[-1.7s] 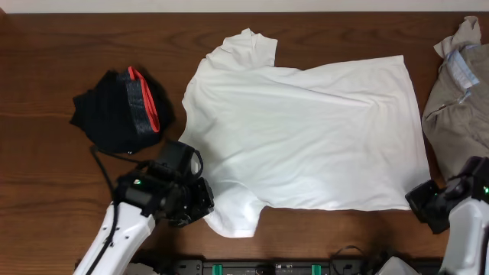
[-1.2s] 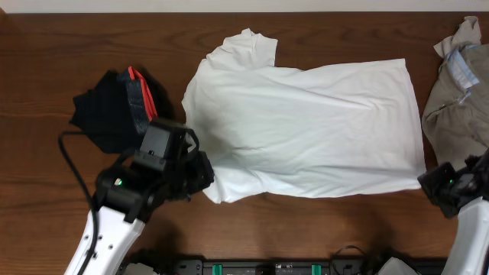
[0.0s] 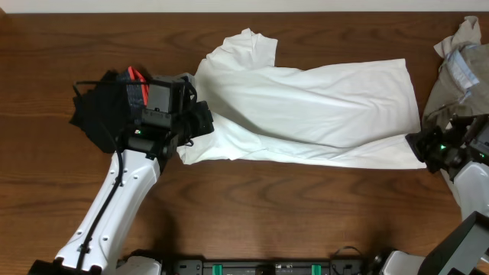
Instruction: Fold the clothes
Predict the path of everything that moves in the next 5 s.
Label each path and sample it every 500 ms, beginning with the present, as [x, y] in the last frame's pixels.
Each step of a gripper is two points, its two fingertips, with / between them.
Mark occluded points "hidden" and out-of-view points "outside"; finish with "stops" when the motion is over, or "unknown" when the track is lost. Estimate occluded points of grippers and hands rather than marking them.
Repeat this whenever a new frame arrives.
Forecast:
robot's left gripper: [207, 113]/[208, 113] [191, 116]/[204, 113] [210, 145]/[224, 147] [224, 149]/[238, 156] [229, 153]/[242, 162] [230, 152]/[242, 160] [236, 159]/[243, 164] [239, 142]/[241, 144] [249, 120]/[250, 121] [250, 114]/[256, 122] [222, 122]/[245, 137]
robot's right gripper: [407, 135]/[407, 135] [402, 130]/[409, 141] [379, 145]/[388, 157] stops

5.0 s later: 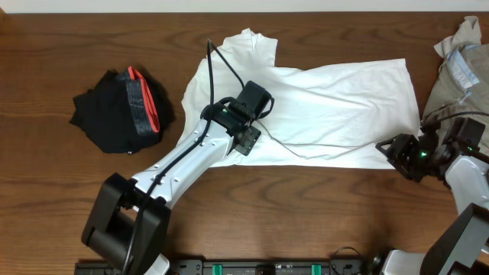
robot's left gripper: [222, 122]/[245, 137] [222, 133]/[234, 140] [226, 127]/[229, 130] [222, 123]/[230, 130] [232, 126]/[248, 140] [238, 135]/[242, 138] [236, 131]/[237, 132] [241, 108]/[242, 108] [247, 98]/[247, 99] [221, 82]/[241, 103] [173, 110]/[210, 121]
robot's right gripper: [377, 145]/[387, 157] [377, 146]/[387, 158] [377, 146]/[387, 158] [377, 146]/[387, 158] [377, 145]/[388, 158] [377, 145]/[388, 158] [377, 145]/[388, 158] [377, 145]/[388, 158] [377, 144]/[388, 158] [376, 146]/[388, 159] [364, 153]/[377, 164]

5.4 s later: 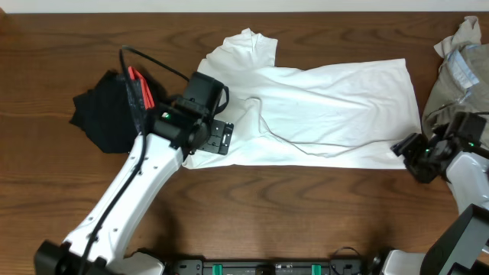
robot's left gripper: [188, 128]/[223, 137] [196, 139]/[226, 147] [196, 139]/[226, 147] [197, 138]/[227, 146] [188, 151]/[218, 156] [183, 158]/[202, 156] [197, 159]/[198, 160] [183, 156]/[184, 156] stops
robot's right gripper: [393, 147]/[406, 163] [398, 139]/[404, 151] [413, 126]/[413, 126] [406, 117]/[413, 138] [392, 147]/[401, 166] [393, 155]/[405, 176] [393, 156]/[405, 176] [395, 162]/[409, 181] [405, 173]/[409, 179] [400, 164]/[400, 164] [412, 156]/[412, 156]

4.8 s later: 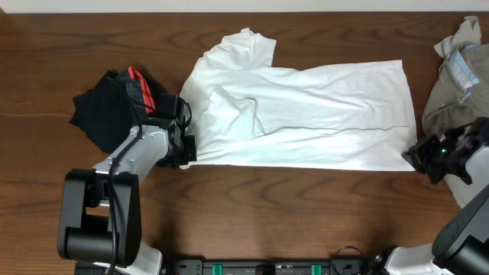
robot's left gripper: [183, 156]/[184, 156] [183, 156]/[184, 156] [183, 156]/[184, 156] [184, 156]/[186, 156] [188, 137]/[191, 136] [212, 137]/[215, 137] [210, 128]/[211, 128] [202, 133]/[206, 134] [217, 127]/[220, 128] [214, 124]/[217, 124] [203, 122]/[206, 122]
robot's right gripper: [404, 155]/[404, 155] [404, 159]/[404, 159] [419, 174]/[419, 174] [419, 160]/[419, 161] [394, 163]/[395, 164] [391, 168]/[393, 170] [415, 187]/[415, 187] [399, 152]/[400, 153] [370, 149]/[371, 150] [383, 170]/[383, 171] [403, 185]/[403, 185]

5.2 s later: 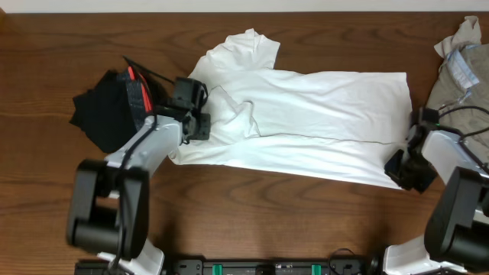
white t-shirt: [293, 120] [293, 120] [293, 120] [293, 120] [293, 120] [293, 120] [293, 120] [307, 133] [310, 136] [307, 137] [295, 146]
robot's left gripper: [191, 123]/[202, 124] [173, 146]/[193, 144] [176, 165]/[195, 160] [182, 160]/[195, 157] [182, 154]/[186, 153] [170, 156]/[191, 152] [167, 155]/[188, 152] [166, 156]/[188, 153] [170, 162]/[195, 158] [191, 157]/[192, 157] [172, 187]/[180, 184]
robot's right gripper: [401, 186]/[402, 186] [384, 160]/[404, 174] [378, 166]/[399, 182] [376, 167]/[397, 182] [376, 167]/[397, 182] [376, 179]/[400, 197] [392, 175]/[402, 185] [419, 203]/[422, 207] [405, 164]/[424, 183] [397, 157]/[416, 176] [397, 154]/[415, 173]

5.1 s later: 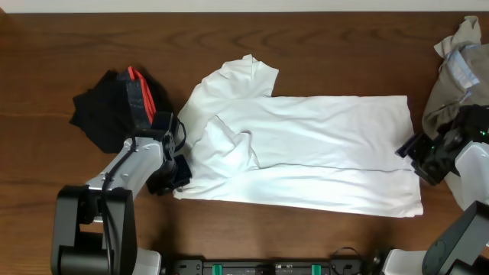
robot's left gripper: [171, 188]/[184, 183] [159, 159]/[188, 152] [187, 70]/[216, 74] [237, 58]/[260, 70] [239, 61]/[252, 69] [240, 62]/[249, 68] [245, 69]/[246, 69] [235, 72]/[236, 73] [220, 87]/[221, 87] [213, 123]/[214, 124] [238, 135]/[239, 136]
robot's right gripper: [396, 150]/[413, 167] [397, 124]/[415, 139] [395, 81]/[417, 95] [385, 77]/[407, 92] [388, 85]/[413, 99] [389, 87]/[412, 100] [389, 88]/[412, 102] stops

